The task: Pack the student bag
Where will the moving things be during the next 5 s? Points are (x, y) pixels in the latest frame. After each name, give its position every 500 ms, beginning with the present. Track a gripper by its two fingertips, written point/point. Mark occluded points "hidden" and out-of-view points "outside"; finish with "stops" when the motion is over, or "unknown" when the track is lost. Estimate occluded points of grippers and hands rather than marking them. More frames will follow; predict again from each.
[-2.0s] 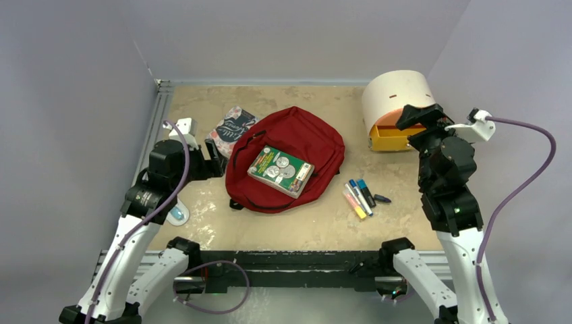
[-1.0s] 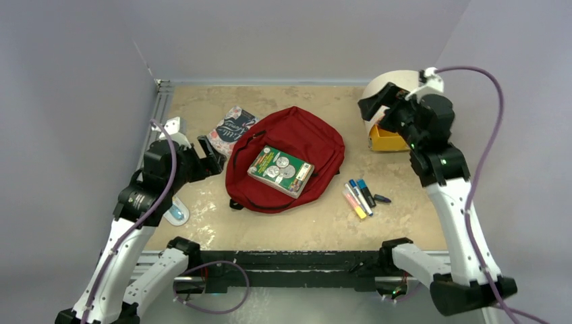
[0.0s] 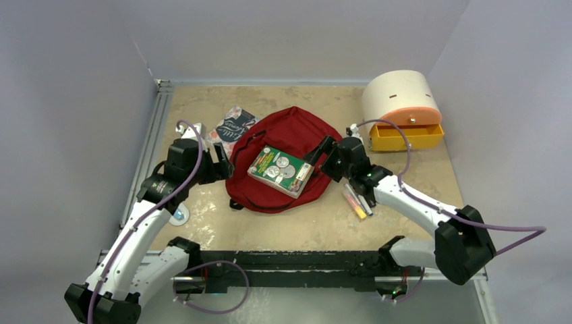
green book: (281, 171) (281, 171) (281, 171) (281, 171) (281, 167) (281, 153) (280, 147) (277, 154) (274, 160) (270, 165) (252, 150)
robot's left gripper: (210, 170)/(233, 167) (210, 171)/(233, 167) (211, 170)/(233, 167) (211, 170)/(233, 167) (212, 171)/(234, 167) (210, 170)/(232, 166) (203, 167)/(225, 163) (224, 156)/(246, 152) (229, 151)/(247, 144) (244, 160)/(256, 155) (252, 163)/(256, 161)
robot's right gripper: (304, 158)/(320, 168) (302, 159)/(316, 170) (299, 169)/(313, 180) (295, 172)/(305, 180) (297, 175)/(301, 179) (303, 165)/(306, 167) (300, 147)/(303, 149) (297, 165)/(299, 166) (292, 167)/(294, 169) stops

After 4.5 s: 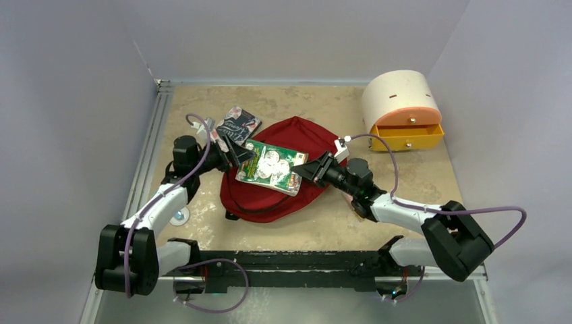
green book: (272, 166) (253, 151) (235, 135) (220, 124) (218, 131) (216, 139) stops
robot's left gripper: (243, 158)/(255, 154) (251, 164)/(256, 161) (247, 146)/(249, 145) (197, 121)/(201, 118) (201, 130)/(204, 126) (178, 139)/(195, 123) (214, 173)/(232, 162) (236, 177)/(241, 175) (240, 197)/(243, 195) (228, 169)/(239, 164) (245, 142)/(255, 142)
robot's right gripper: (292, 169)/(293, 170) (291, 169)/(293, 171) (295, 160)/(305, 167) (298, 166)/(310, 173) (298, 169)/(310, 174) (303, 163)/(319, 169) (300, 157)/(315, 161) (283, 164)/(298, 165) (271, 158)/(285, 159) (272, 163)/(278, 164) (275, 169)/(278, 169)

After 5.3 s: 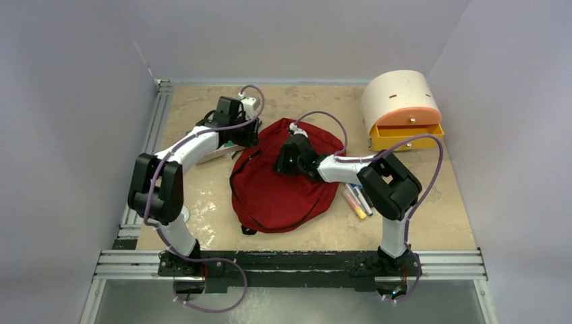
robot's left gripper: (252, 141)/(259, 143) (255, 150)/(261, 152) (258, 153)/(259, 153) (254, 147)/(255, 147) (253, 149)/(254, 149) (251, 150)/(254, 150) (250, 150)/(250, 151) (245, 155)/(246, 155) (242, 164)/(242, 164) (238, 168)/(239, 168) (238, 169)/(239, 169)
robot's right gripper: (274, 168)/(276, 169) (274, 169)/(276, 169) (274, 169)/(276, 169) (274, 169)/(276, 169) (274, 169)/(276, 169) (273, 169)/(276, 169) (274, 169)/(277, 170) (274, 170)/(277, 170) (274, 170)/(277, 170) (272, 169)/(276, 170) (252, 167)/(262, 168)

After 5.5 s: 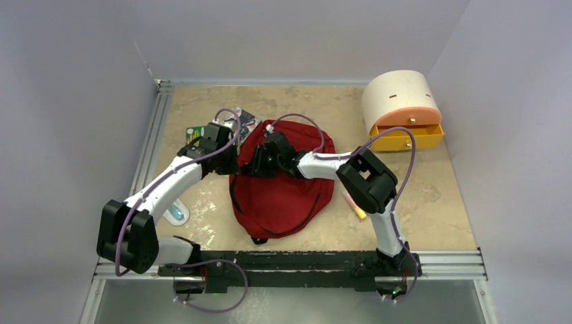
robot's left gripper: (239, 171)/(239, 171) (235, 178)/(236, 178) (232, 182)/(233, 182) (235, 186)/(235, 186) (237, 186)/(237, 186) (238, 178)/(239, 177) (235, 171)/(238, 170) (222, 162)/(228, 160) (228, 169)/(233, 167) stops
robot's right gripper: (245, 172)/(251, 174) (246, 170)/(251, 172) (245, 167)/(250, 168) (244, 160)/(249, 162) (249, 158)/(256, 159) (263, 153)/(274, 150) (263, 159)/(272, 154) (242, 184)/(251, 187) (240, 183)/(247, 194) (238, 184)/(243, 195) (235, 186)/(240, 196)

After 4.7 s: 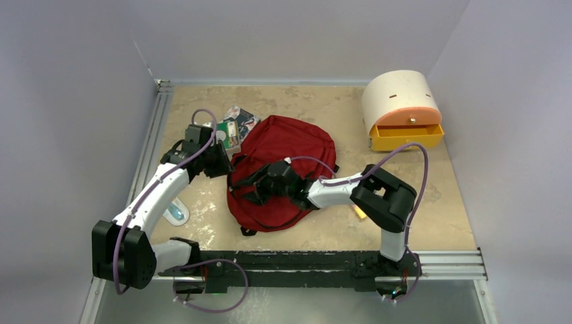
robot's left gripper: (229, 171)/(234, 169) (228, 172)/(233, 170) (228, 173)/(233, 171) (222, 175)/(231, 172) (223, 177)/(232, 173) (228, 182)/(235, 179) (230, 178)/(231, 177) (228, 168)/(229, 168) (227, 164)/(228, 164) (222, 162)/(228, 159) (219, 182)/(229, 174)
robot's right gripper: (236, 184)/(241, 195) (234, 186)/(238, 194) (233, 187)/(234, 189) (234, 182)/(234, 182) (230, 177)/(230, 177) (235, 180)/(235, 180) (228, 189)/(228, 189) (234, 198)/(234, 198) (255, 211)/(255, 211) (262, 216)/(262, 216) (251, 209)/(251, 209)

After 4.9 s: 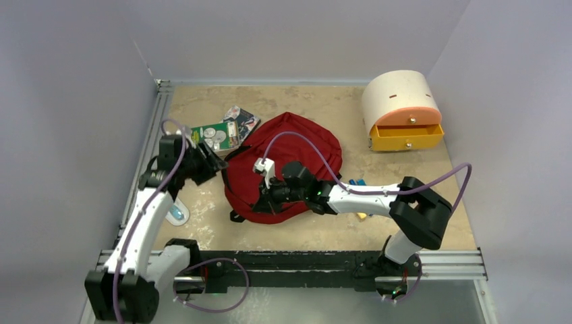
robot's left gripper: (217, 172)/(227, 164) (227, 199)/(236, 189) (236, 198)/(237, 198) (231, 192)/(232, 191) (223, 187)/(224, 186) (210, 180)/(211, 179) (210, 181)/(211, 181) (215, 184)/(223, 178) (226, 200)/(233, 192) (233, 202)/(240, 196) (267, 201)/(275, 203)
robot's right gripper: (252, 210)/(252, 210) (246, 203)/(246, 203) (245, 203)/(245, 203) (261, 206)/(261, 206) (283, 192)/(283, 192) (299, 190)/(299, 190) (305, 185)/(305, 185) (306, 187)/(306, 187) (302, 190)/(302, 190) stops

